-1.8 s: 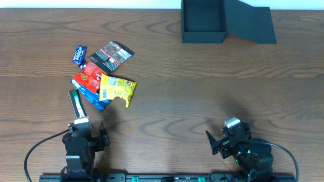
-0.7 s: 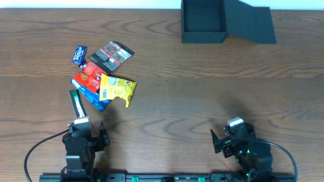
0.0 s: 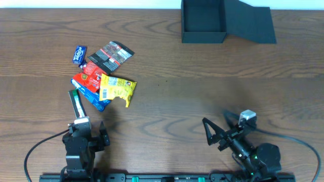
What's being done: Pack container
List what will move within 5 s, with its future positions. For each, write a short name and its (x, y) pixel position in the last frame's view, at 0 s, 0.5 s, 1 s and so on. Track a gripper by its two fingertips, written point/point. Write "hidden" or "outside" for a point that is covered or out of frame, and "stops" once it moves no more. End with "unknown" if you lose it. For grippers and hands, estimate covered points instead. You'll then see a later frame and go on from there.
dark box with hinged lid: (225, 21) (225, 21) (225, 21) (225, 21) (225, 22) (224, 23) (193, 42) (171, 59) (173, 67) (175, 75) (175, 74)
robot's right gripper: (204, 120)/(222, 113) (209, 104)/(216, 107) (201, 51)/(214, 71) (192, 14)/(202, 36) (197, 32)/(201, 41) (200, 44)/(200, 44) (197, 68)/(197, 68) (200, 76)/(200, 76) (198, 77)/(198, 77) (203, 81)/(203, 81) (202, 96)/(202, 96)

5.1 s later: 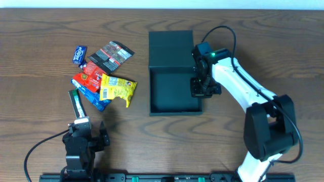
robot's left gripper: (77, 128)/(102, 123) (77, 128)/(102, 123) (77, 128)/(102, 123) (76, 127)/(102, 123) (103, 125)/(120, 121) (106, 112)/(123, 111) (84, 66)/(110, 63) (109, 53)/(129, 63) (105, 59)/(123, 70) (106, 57)/(122, 65) (108, 54)/(123, 63)
robot's right gripper: (201, 98)/(201, 98) (188, 98)/(207, 98) (192, 65)/(221, 65) (202, 57)/(233, 52) (202, 58)/(234, 52) (201, 52)/(233, 45) (207, 16)/(243, 4) (235, 9)/(273, 1) stops

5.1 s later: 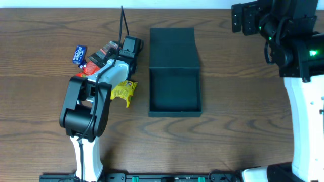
black snack bag with red stripe: (111, 57) (109, 53) (114, 33) hidden (164, 41) (164, 62) (166, 86) (161, 91) (166, 92) (171, 93) (173, 94)
robot's left gripper: (109, 55)/(122, 63) (116, 53)/(117, 53) (118, 26)/(118, 26) (141, 24)/(142, 24) (169, 37)/(170, 37) (160, 64)/(161, 63) (164, 82)/(164, 81) (158, 90)/(158, 90) (152, 84)/(160, 83) (153, 79)/(168, 79) (136, 77)/(136, 77)
robot's right gripper: (236, 7)/outside (236, 2)/outside (236, 2)/outside (251, 5)/(290, 2) (261, 14)/(296, 13) (260, 17)/(295, 15) (256, 25)/(290, 23) (256, 24)/(290, 22) (256, 25)/(289, 22) (256, 25)/(289, 23) (217, 56)/(217, 56)

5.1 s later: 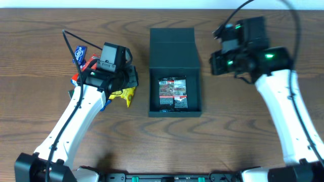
black snack bag with red stripe: (173, 94) (173, 94) (173, 93) (172, 93) (171, 92) (172, 92) (170, 93) (168, 93) stops
robot's left gripper: (134, 77)/(134, 77) (140, 85)/(141, 85) (145, 86)/(146, 86) (148, 87)/(149, 87) (149, 87)/(149, 87) (149, 85)/(150, 85) stops
robot's right gripper: (210, 62)/(210, 62) (186, 89)/(186, 89) (187, 95)/(187, 95) (178, 96)/(178, 96) (182, 94)/(182, 94) (186, 81)/(186, 81) (187, 82)/(187, 82) (182, 84)/(182, 84) (181, 88)/(181, 88) (180, 89)/(180, 89) (212, 64)/(212, 64)

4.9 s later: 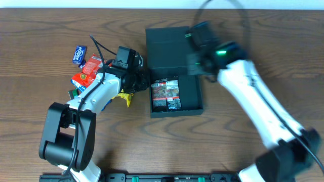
yellow snack bag: (117, 89) (117, 89) (117, 89) (117, 89) (117, 89) (118, 89) (119, 89) (120, 89) (122, 85) (154, 67) (183, 81)
robot's left gripper: (150, 84)/(150, 83) (150, 83)/(150, 83) (150, 82)/(150, 82) (144, 84)/(145, 84) (123, 96)/(124, 96) (117, 102)/(129, 87) (119, 101)/(130, 85) (123, 94)/(126, 89) (125, 85)/(126, 85) (159, 68)/(159, 68) (186, 92)/(186, 92)
robot's right gripper: (200, 65)/(200, 65) (215, 99)/(215, 99) (201, 110)/(201, 110) (206, 108)/(206, 108) (222, 82)/(222, 82) (222, 86)/(222, 86) (222, 86)/(222, 86) (223, 86)/(223, 86) (228, 82)/(228, 82) (253, 63)/(253, 63) (275, 68)/(275, 68)

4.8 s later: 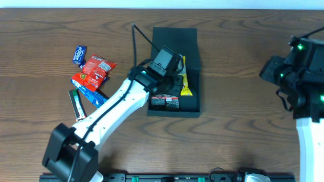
yellow snack bag: (181, 77) (186, 87) (185, 94) stops
robot's left gripper: (180, 84)/(180, 85) (189, 97)/(189, 97) (182, 95)/(200, 100) (190, 86)/(190, 86) (190, 93)/(190, 93) (185, 97)/(186, 97) (185, 98)/(186, 98) (181, 81)/(181, 81) (181, 84)/(181, 84) (182, 87)/(182, 87) (164, 63)/(165, 63)
robot's right gripper: (272, 64)/(272, 64) (274, 71)/(274, 71) stops

